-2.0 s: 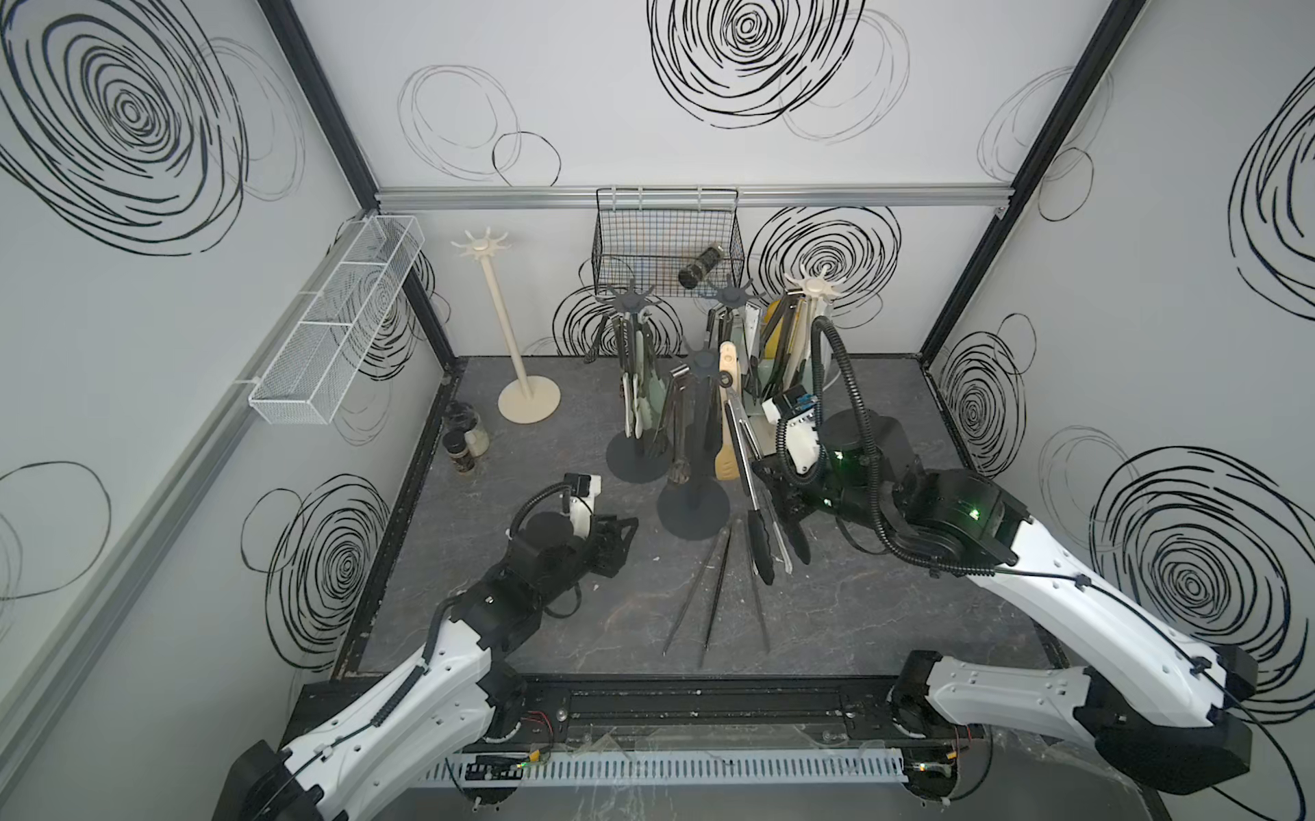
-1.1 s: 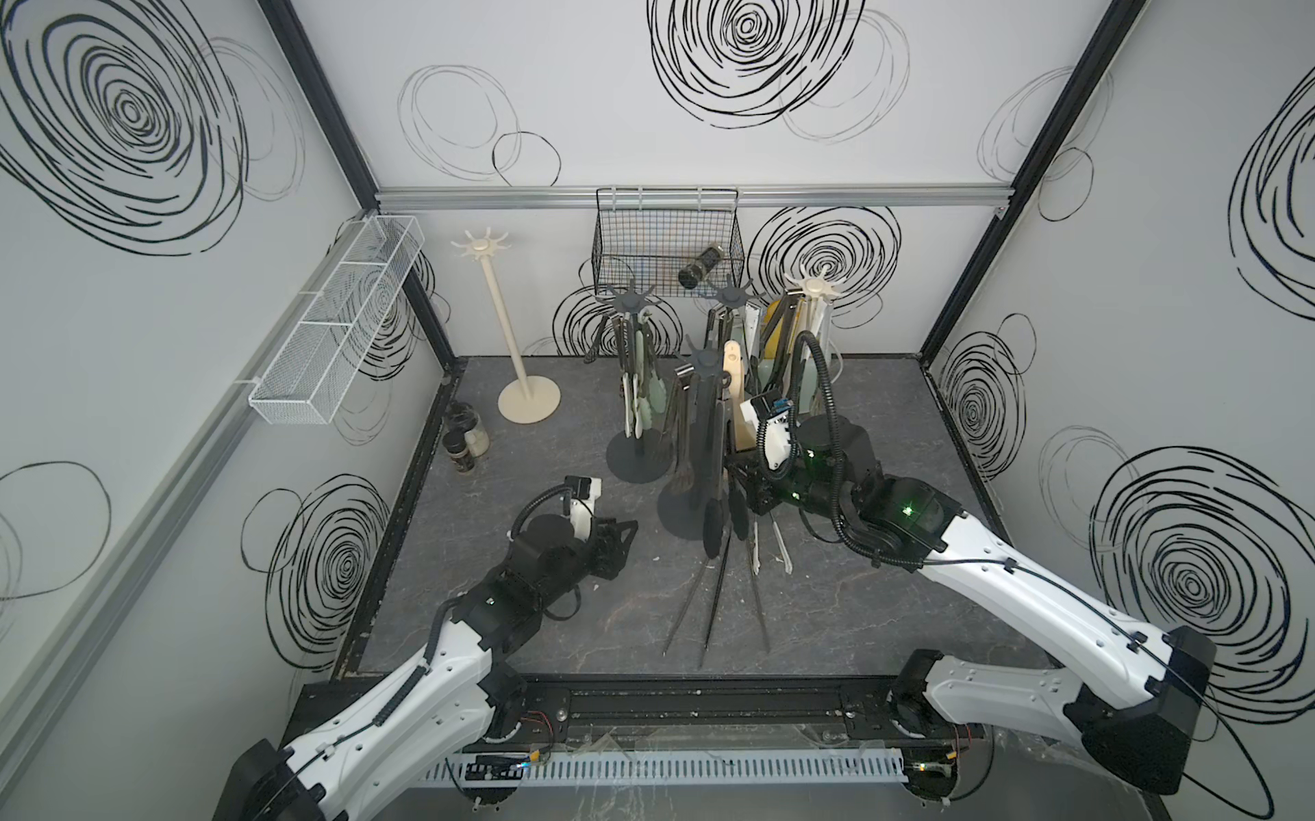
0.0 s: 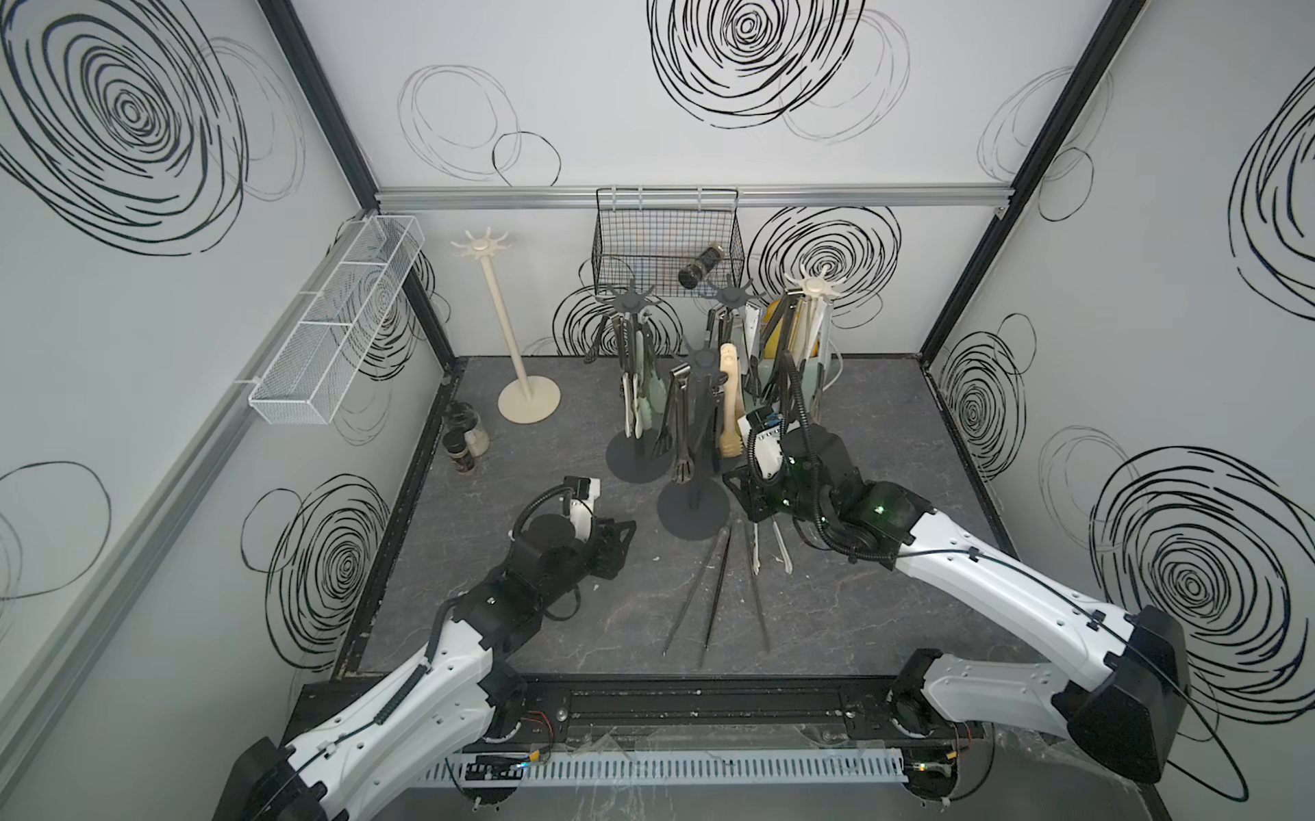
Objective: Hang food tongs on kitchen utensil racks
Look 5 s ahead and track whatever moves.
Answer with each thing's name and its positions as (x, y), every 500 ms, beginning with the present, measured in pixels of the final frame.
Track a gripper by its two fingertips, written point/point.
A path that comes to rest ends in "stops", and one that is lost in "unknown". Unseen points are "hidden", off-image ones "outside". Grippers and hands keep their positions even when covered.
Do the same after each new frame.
cream utensil rack: (512, 341) (512, 341) (512, 341) (512, 341) (512, 341) (509, 344) (529, 376) (583, 431) (623, 464) stops
robot's left gripper: (613, 521)/(634, 525) (571, 472)/(597, 469) (502, 402)/(538, 392) (489, 337)/(523, 333) (496, 319)/(529, 320) (510, 322)/(518, 322) (519, 359)/(529, 359) (576, 416)/(586, 417) (622, 448)/(632, 451) (619, 450)/(637, 454) (609, 455)/(637, 461)
robot's right gripper: (725, 477)/(737, 472) (762, 500)/(783, 491) (779, 501)/(801, 492) (778, 498)/(802, 490) (768, 493)/(790, 487) (766, 490)/(788, 484) (774, 489)/(797, 481) (787, 499)/(809, 488) stops

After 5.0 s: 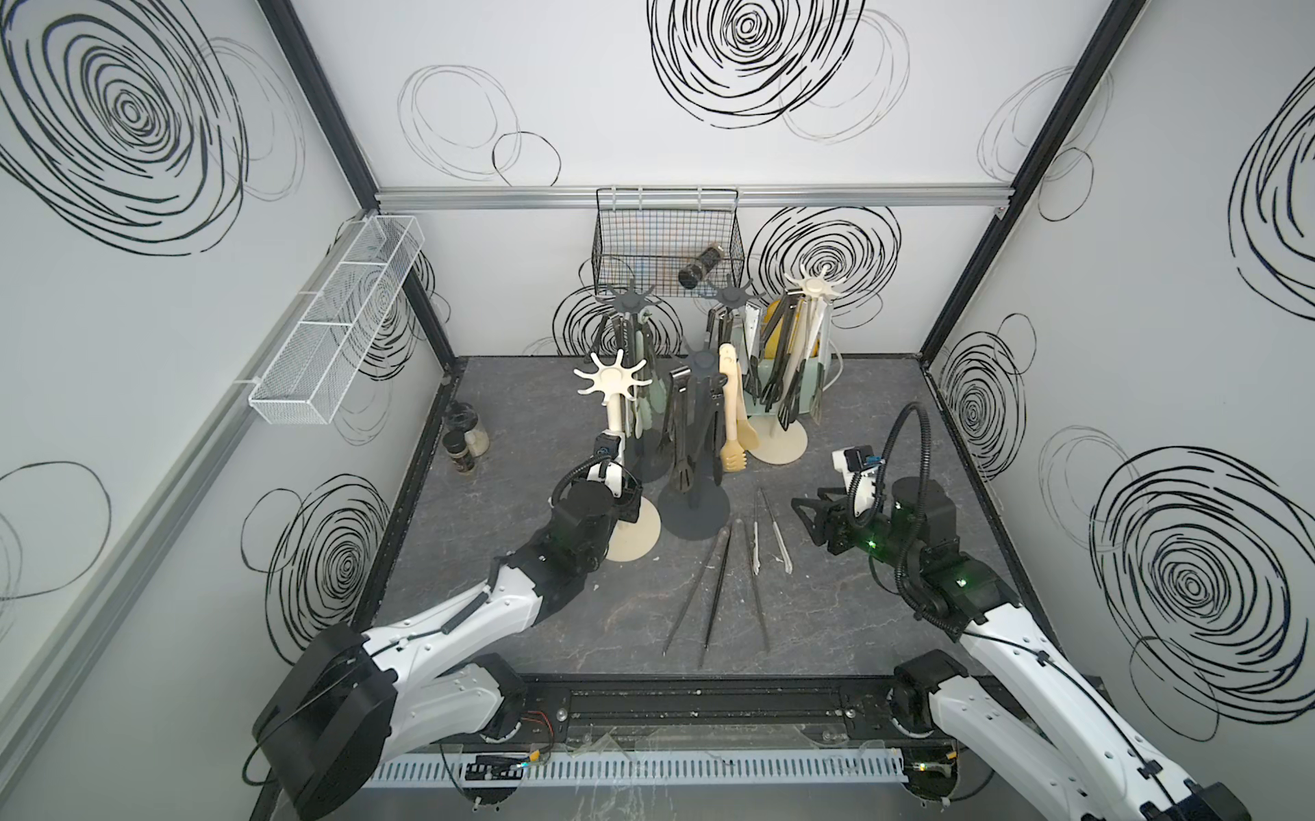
small white-tipped tongs: (768, 536) (768, 536) (768, 536) (769, 536) (773, 535) (791, 519) (822, 467) (799, 464) (711, 462) (680, 458) (663, 459)
robot's left gripper: (609, 455)/(637, 461) (596, 457)/(630, 463) (575, 465)/(613, 468) (568, 477)/(606, 479) (576, 488)/(612, 493) (576, 502)/(611, 505) (576, 503)/(609, 506) (581, 505)/(613, 508) (585, 506)/(616, 510) stops
robot's right gripper: (792, 502)/(817, 493) (788, 511)/(812, 503) (775, 537)/(798, 532) (769, 544)/(789, 541) (780, 544)/(784, 544) (800, 529)/(802, 529) (837, 469)/(839, 469) (798, 464)/(800, 462) (715, 462)/(716, 460) (685, 457)/(687, 455) (670, 461)/(672, 458)

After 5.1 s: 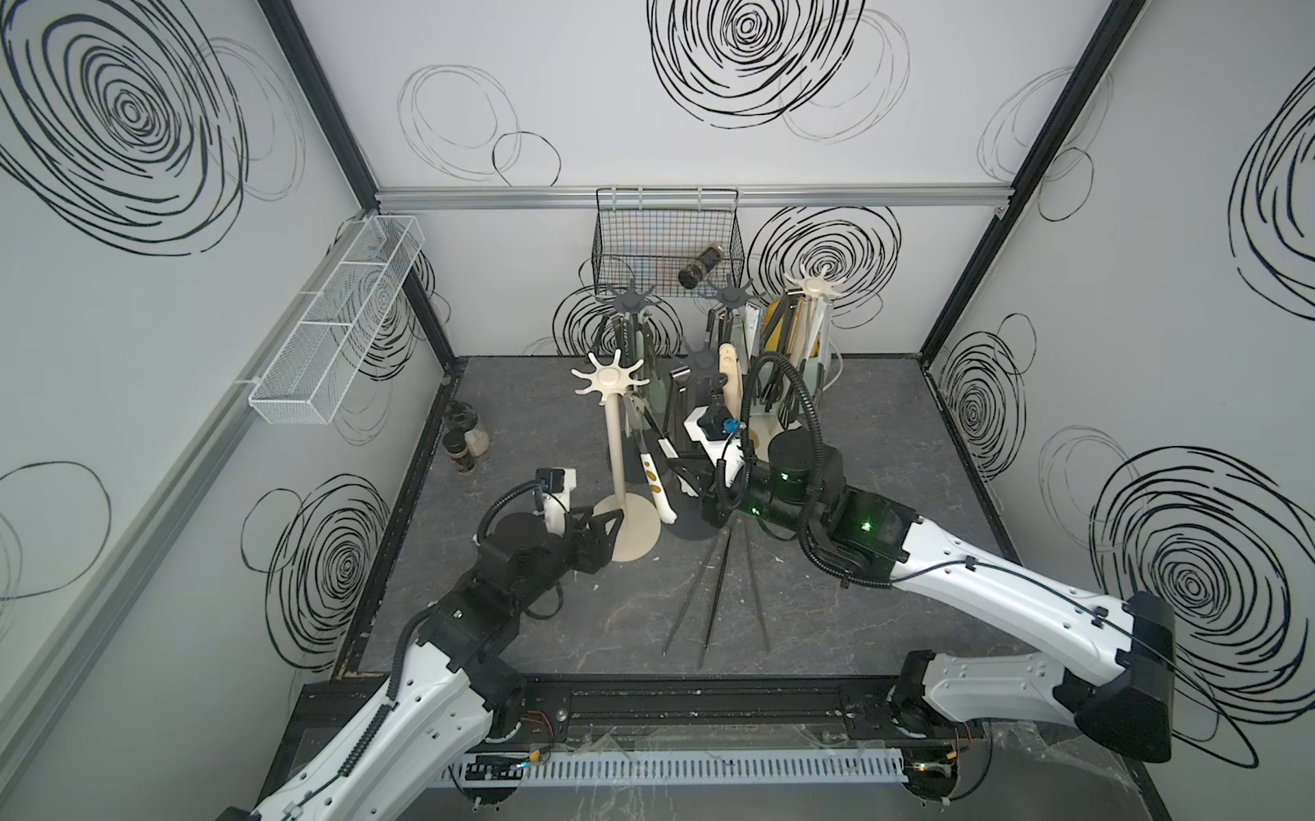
small white-tipped tongs: (660, 460) (656, 456) (650, 456) (642, 452) (633, 445) stops
robot's left gripper: (591, 509)/(621, 513) (592, 509)/(621, 514) (592, 510)/(621, 514) (592, 510)/(621, 515) (592, 510)/(621, 515) (610, 524)/(635, 531) (648, 591)/(673, 603) (678, 612)/(702, 626) (681, 598)/(703, 612) (685, 594)/(700, 605) (693, 596)/(697, 599)
robot's right gripper: (668, 461)/(670, 459) (666, 458)/(668, 456) (662, 457)/(664, 455) (657, 461)/(659, 459) (646, 467)/(654, 462) (674, 477)/(688, 468) (750, 467)/(767, 459) (792, 470)/(809, 464) (812, 476)/(830, 470) stops

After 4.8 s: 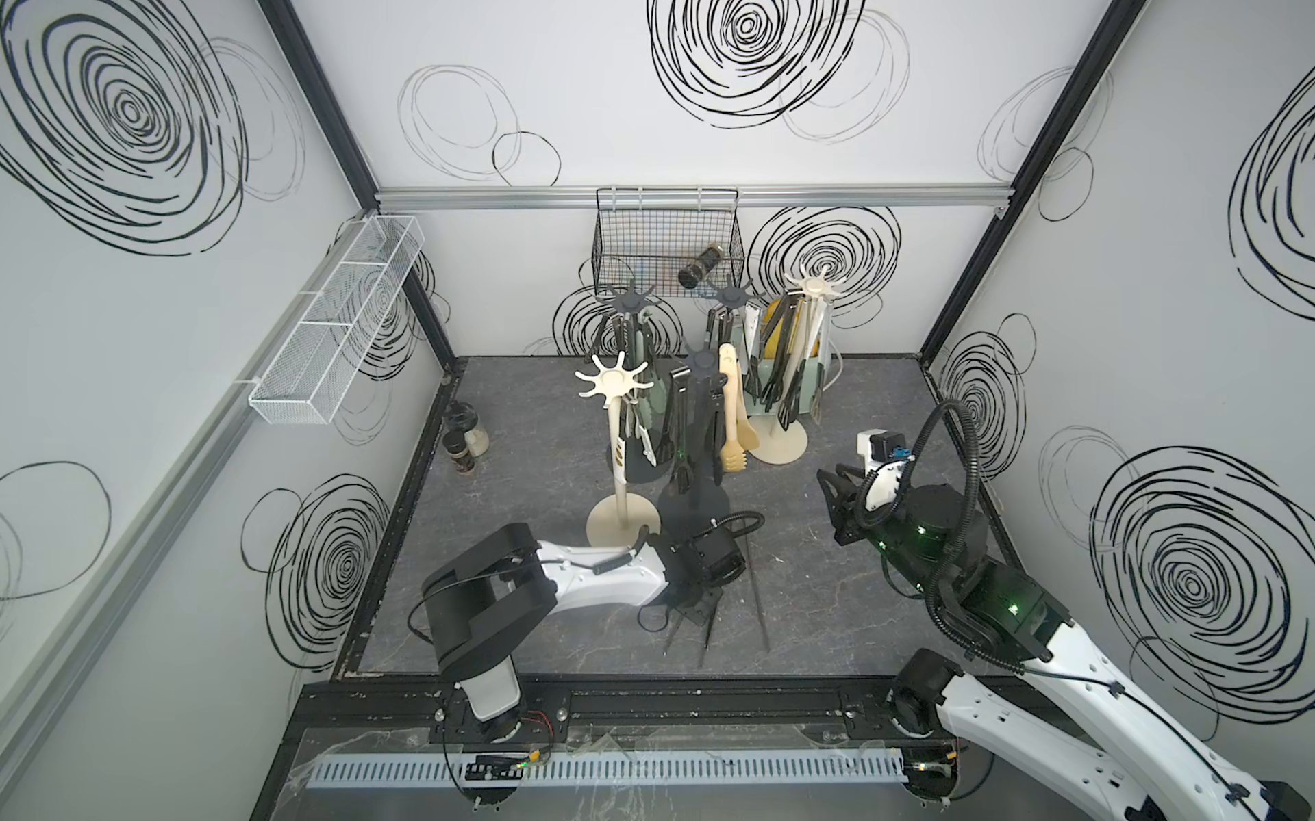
long dark steel tongs: (703, 593) (707, 591) (717, 580) (722, 549) (653, 473) (563, 385) (579, 412) (584, 431) (587, 453) (589, 462) (597, 456)
robot's left gripper: (691, 595)/(699, 601) (696, 597)/(698, 599) (706, 574)/(707, 575) (717, 558)/(719, 560) (628, 457)/(630, 458) (544, 390)/(546, 391) (568, 411)/(570, 412) (575, 436)/(576, 437) (584, 456)/(585, 457) stops

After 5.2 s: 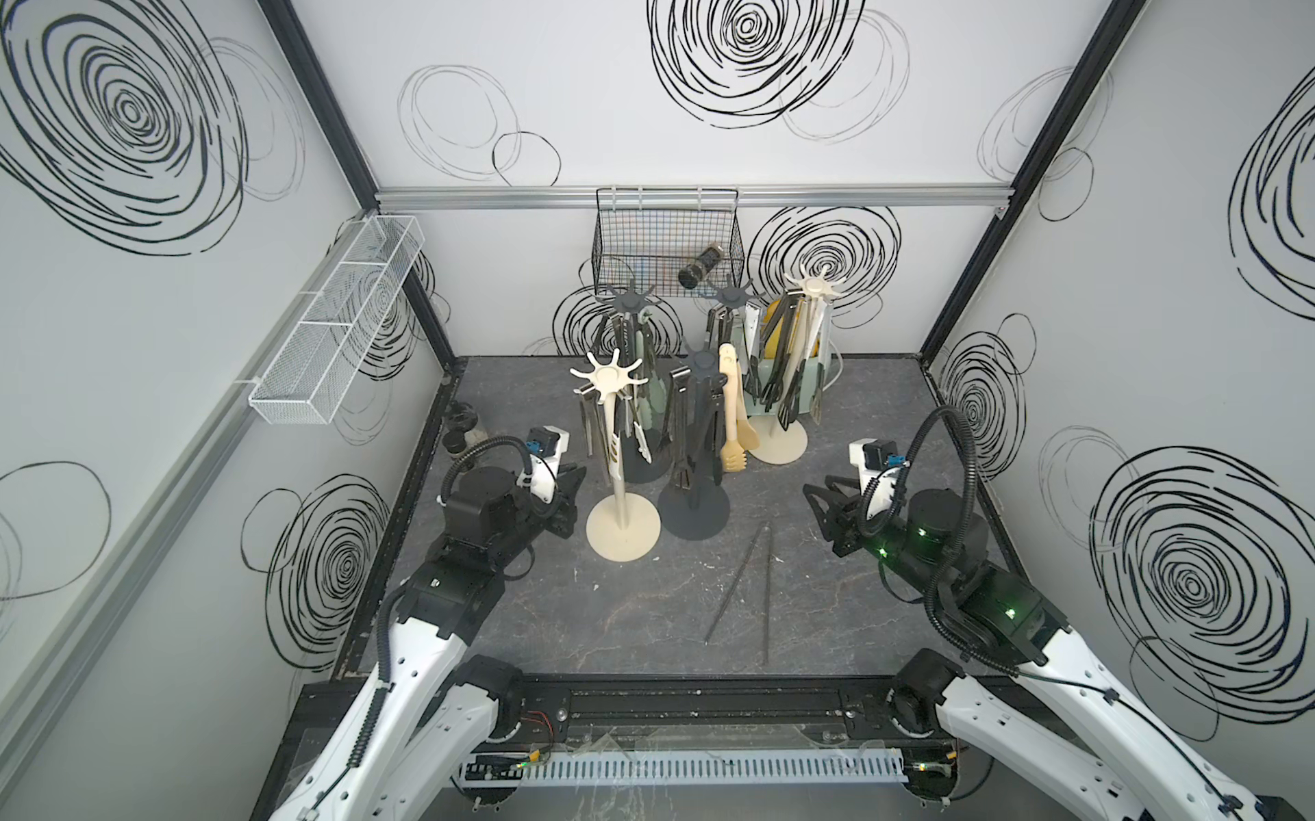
long thin steel tongs: (752, 587) (752, 587) (752, 587) (767, 583) (784, 545) (797, 484) (727, 485) (649, 471) (627, 463) (622, 457) (622, 451)
robot's left gripper: (577, 467)/(586, 471) (553, 477)/(580, 483) (518, 481)/(549, 476) (523, 483)/(554, 478) stops
robot's right gripper: (803, 488)/(824, 481) (782, 558)/(800, 556) (761, 600)/(779, 600) (771, 593)/(772, 593) (819, 541)/(820, 542) (809, 486)/(811, 485) (748, 481)/(749, 480) (671, 465)/(673, 464) (631, 458)/(633, 457) stops

